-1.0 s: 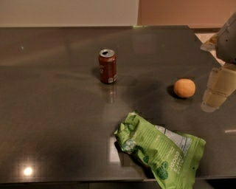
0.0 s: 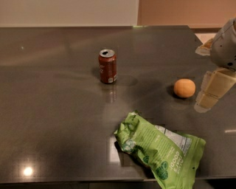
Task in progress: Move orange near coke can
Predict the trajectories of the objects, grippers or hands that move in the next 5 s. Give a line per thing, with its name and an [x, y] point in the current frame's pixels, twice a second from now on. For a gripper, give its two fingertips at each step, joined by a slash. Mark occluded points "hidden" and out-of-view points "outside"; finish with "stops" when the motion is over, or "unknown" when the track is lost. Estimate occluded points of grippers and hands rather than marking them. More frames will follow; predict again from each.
orange fruit: [184, 88] [184, 88] [184, 88] [184, 88] [184, 88] [184, 88] [184, 88] [182, 87] [176, 82] [160, 76] [143, 72]
robot gripper: [201, 110]/[197, 52] [193, 113]/[190, 57] [186, 114]/[184, 61] [182, 114]/[181, 63] [182, 110]/[182, 64] [182, 106]/[182, 68] [181, 102]/[180, 75] [178, 97]/[177, 79] [172, 90]/[171, 75] [156, 84]/[155, 68] [139, 79]/[138, 65]

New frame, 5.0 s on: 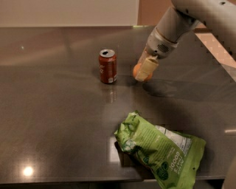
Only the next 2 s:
orange fruit: [143, 72] [132, 72] [126, 73] [125, 75] [125, 78]
robot gripper: [139, 79]/[138, 65] [129, 79]/[128, 65] [123, 81]/[122, 66] [123, 84]/[122, 65] [124, 91]/[125, 57]

